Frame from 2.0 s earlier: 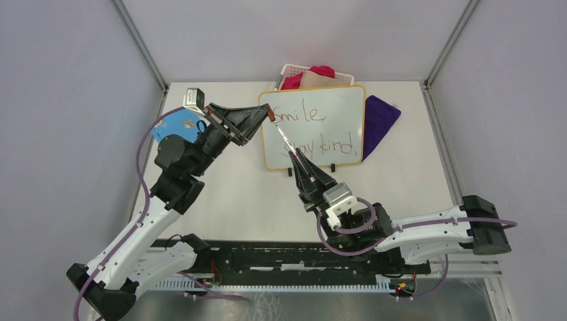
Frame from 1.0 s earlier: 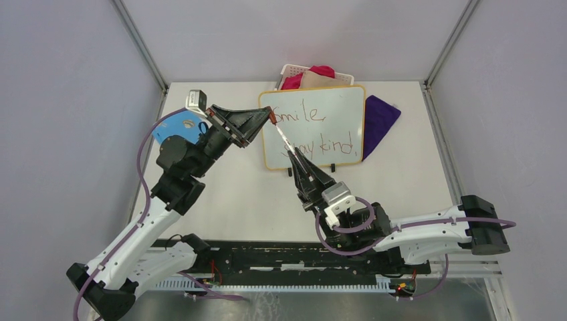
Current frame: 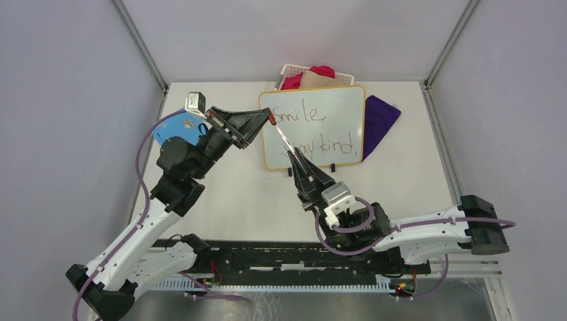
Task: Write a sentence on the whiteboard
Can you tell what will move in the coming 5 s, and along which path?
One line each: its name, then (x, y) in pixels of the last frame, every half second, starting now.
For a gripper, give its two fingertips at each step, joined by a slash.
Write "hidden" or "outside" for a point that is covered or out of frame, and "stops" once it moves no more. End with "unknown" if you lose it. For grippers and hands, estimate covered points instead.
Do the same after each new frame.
white marker pen: (287, 143) (287, 142) (286, 142) (286, 143) (286, 143) (288, 143) (290, 141) (294, 137) (304, 131) (313, 132) (311, 141)
red marker cap: (272, 117) (272, 118) (273, 119) (275, 121) (276, 121) (277, 120) (279, 118) (284, 114) (293, 107) (298, 111) (294, 122)
robot's left gripper: (269, 111)/(269, 110) (270, 112)/(269, 111) (272, 114)/(271, 113) (273, 116)/(272, 115) (274, 116)/(273, 115) (277, 116)/(277, 115) (279, 116)/(279, 115) (288, 118)/(288, 118) (299, 134)/(299, 133) (284, 122)/(290, 121) (293, 117)/(301, 119)
robot's right gripper: (291, 149)/(294, 147) (290, 148)/(293, 146) (288, 145)/(291, 143) (285, 144)/(289, 142) (286, 142)/(289, 140) (287, 140)/(291, 138) (289, 138)/(293, 137) (294, 132)/(298, 131) (303, 124)/(306, 123) (314, 132)/(318, 131) (309, 142)/(312, 140)

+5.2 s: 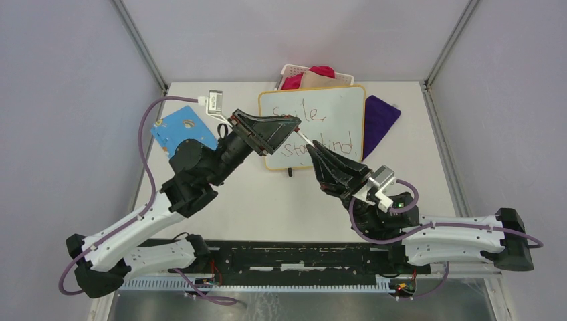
white marker pen: (311, 145) (311, 144) (312, 143) (312, 140) (310, 135) (308, 133) (307, 134) (306, 137) (307, 138) (308, 138) (301, 138)
red marker cap: (292, 126) (293, 125) (295, 125) (296, 121) (294, 115) (292, 113) (290, 113) (288, 117) (288, 118) (289, 117) (281, 116)
robot's left gripper: (293, 116)/(299, 118) (299, 121)/(301, 122) (300, 123)/(301, 123) (303, 123)/(303, 123) (303, 117)/(303, 117) (303, 120)/(303, 120) (307, 138)/(310, 138) (296, 120)/(298, 121) (303, 124)/(305, 124) (307, 129)/(307, 129) (299, 127)/(299, 127)
robot's right gripper: (309, 143)/(312, 141) (311, 145)/(314, 143) (313, 145)/(316, 142) (314, 144)/(317, 142) (310, 137)/(313, 135) (307, 132)/(310, 130) (309, 132)/(312, 130) (306, 138)/(309, 136) (307, 139)/(309, 136) (309, 138)/(312, 136) (299, 150)/(312, 138)

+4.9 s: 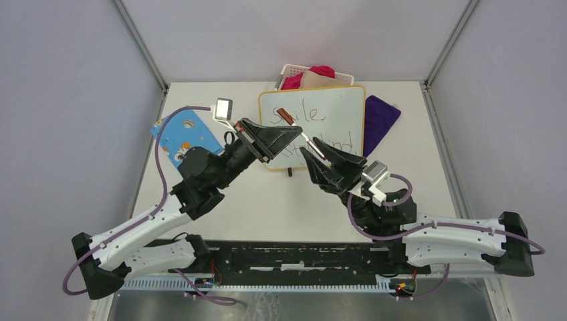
white marker pen: (306, 138) (265, 133) (253, 170) (246, 187) stops
red marker cap: (285, 116) (250, 112) (252, 145) hidden hidden hidden hidden hidden (249, 175) stops
robot's left gripper: (301, 127)/(301, 127) (264, 123)/(264, 123) (247, 166)/(247, 166) (245, 181)/(245, 181) (248, 182)/(248, 182) (249, 182)/(249, 182) (248, 184)/(250, 184) (246, 184)/(252, 183) (237, 174)/(257, 171) (224, 139)/(246, 137) (223, 143)/(246, 140)
robot's right gripper: (301, 147)/(312, 137) (309, 165)/(326, 148) (306, 180)/(321, 164) (313, 182)/(328, 167) (315, 183)/(329, 169) (314, 182)/(329, 169) (315, 182)/(329, 168) (315, 182)/(329, 169) (313, 182)/(328, 168) (304, 167)/(320, 154) (354, 145)/(379, 146)

